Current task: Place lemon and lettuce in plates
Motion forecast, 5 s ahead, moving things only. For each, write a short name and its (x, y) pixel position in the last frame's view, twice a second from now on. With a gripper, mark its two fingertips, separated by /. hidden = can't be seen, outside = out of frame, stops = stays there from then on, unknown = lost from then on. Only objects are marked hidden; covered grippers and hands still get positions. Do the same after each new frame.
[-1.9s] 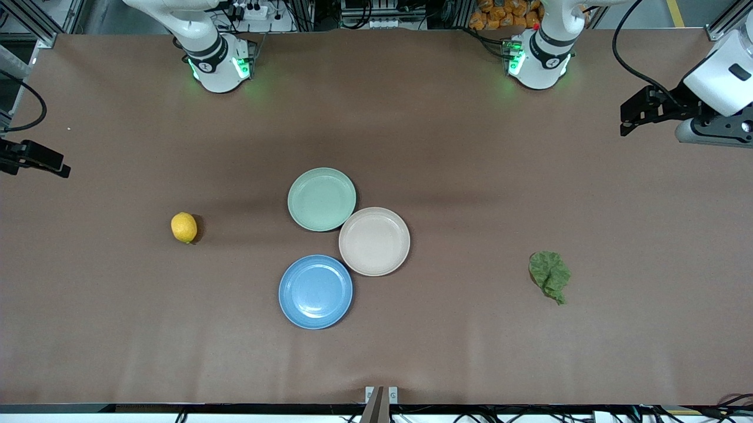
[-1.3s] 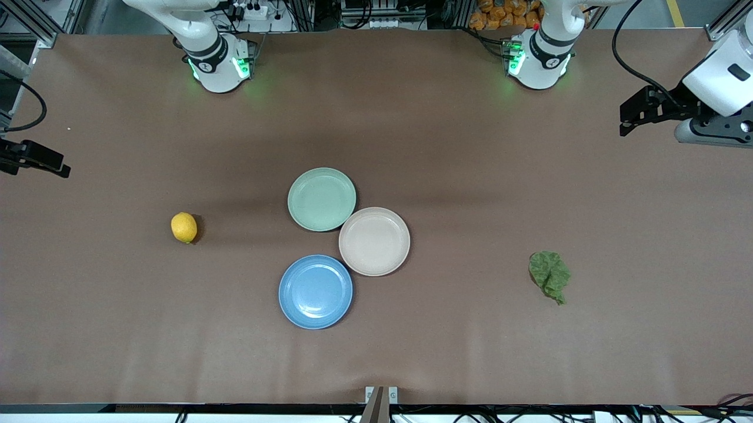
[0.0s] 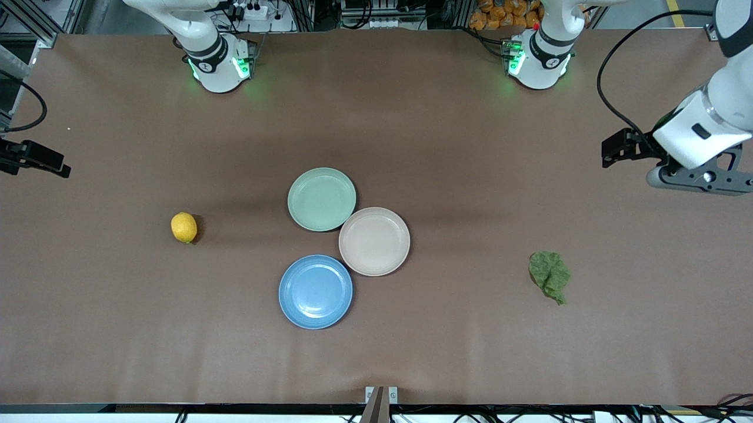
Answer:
robot's left gripper: (605, 164)/(654, 170) (593, 186)/(639, 192) (580, 210)/(622, 215) (568, 231)/(609, 235) (562, 248)/(600, 252) (554, 261)/(590, 263) (553, 265)/(588, 266) (550, 269)/(585, 270) (545, 277)/(579, 277) (546, 284)/(579, 284) (535, 284)/(567, 284)
robot's right gripper: (21, 171)/(68, 173) (24, 171)/(71, 173) (34, 177)/(79, 179) (70, 198)/(110, 200) (103, 216)/(139, 217) (127, 222)/(161, 222) (143, 223)/(175, 222) (157, 224)/(188, 223) (168, 231)/(199, 230) (175, 232)/(205, 231) (183, 233)/(202, 232)

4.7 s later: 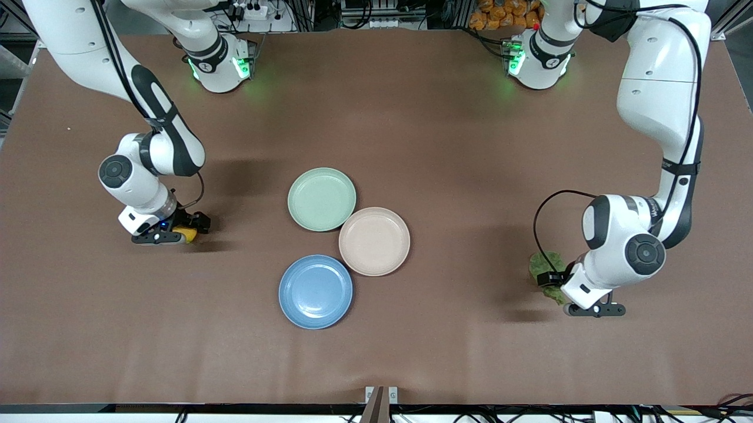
yellow lemon: (185, 230) (189, 231) (194, 232) (196, 233) (196, 233) (201, 234) (215, 240) (216, 241) (218, 243) (236, 249) (255, 255)
green lettuce leaf: (549, 276) (549, 277) (549, 277) (553, 280) (557, 286) (544, 282) (531, 278) (522, 277) (514, 275) hidden hidden
robot's left gripper: (542, 285)/(575, 285) (535, 283)/(568, 284) (532, 281)/(563, 281) (545, 286)/(553, 287) (557, 290)/(558, 290) (535, 284)/(536, 284) (527, 282)/(528, 282) (522, 281)/(523, 281) (509, 278)/(510, 278) (495, 274)/(496, 273) (465, 262)/(466, 262)
robot's right gripper: (176, 232)/(205, 231) (183, 233)/(202, 232) (188, 237)/(207, 236) (191, 239)/(209, 237) (191, 239)/(209, 237) (192, 239)/(211, 238) (209, 243)/(229, 243) (212, 245)/(232, 245) (213, 246)/(233, 246) (224, 248)/(244, 250) (244, 256)/(263, 259)

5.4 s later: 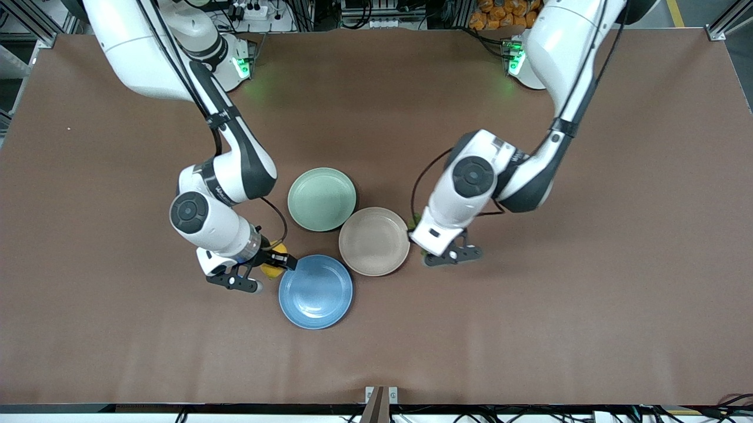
yellow lemon: (273, 261) (285, 268) (296, 276) (306, 282) stops
robot's left gripper: (426, 244)/(427, 244) (390, 226)/(391, 226) (380, 228)/(381, 228) (374, 237)/(377, 237) (365, 241)/(391, 239) (418, 263)/(452, 257) (474, 256)/(509, 246) (513, 222)/(548, 214) (540, 194)/(576, 188) (565, 193)/(606, 191) (600, 165)/(648, 168)
robot's right gripper: (269, 263)/(288, 267) (285, 275)/(303, 279) (297, 284)/(314, 287) (297, 283)/(323, 287) (291, 285)/(320, 290) (261, 273)/(294, 274) (202, 262)/(237, 258) (157, 241)/(194, 240) (112, 223)/(153, 224) (89, 208)/(133, 209) (69, 190)/(115, 192)

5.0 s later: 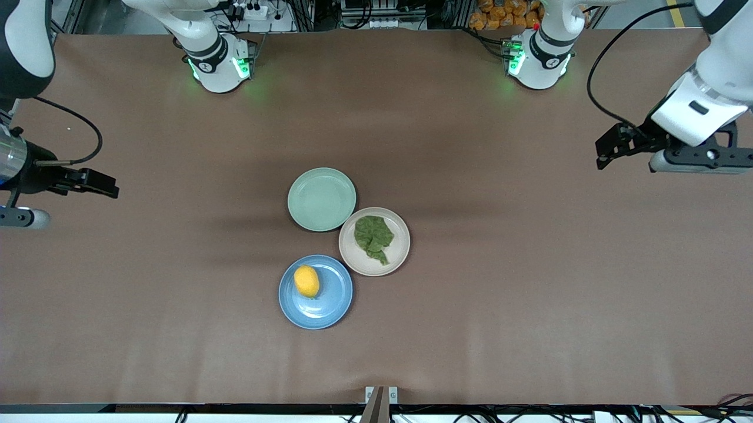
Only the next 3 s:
robot's left gripper: (599, 167)/(647, 169) (613, 148)/(664, 150) (611, 148)/(662, 151) stops
robot's right gripper: (70, 190)/(116, 193) (56, 181)/(102, 185) (51, 181)/(97, 186) (55, 172)/(100, 177) (49, 161)/(95, 166) (43, 161)/(90, 166) (52, 165)/(96, 169)

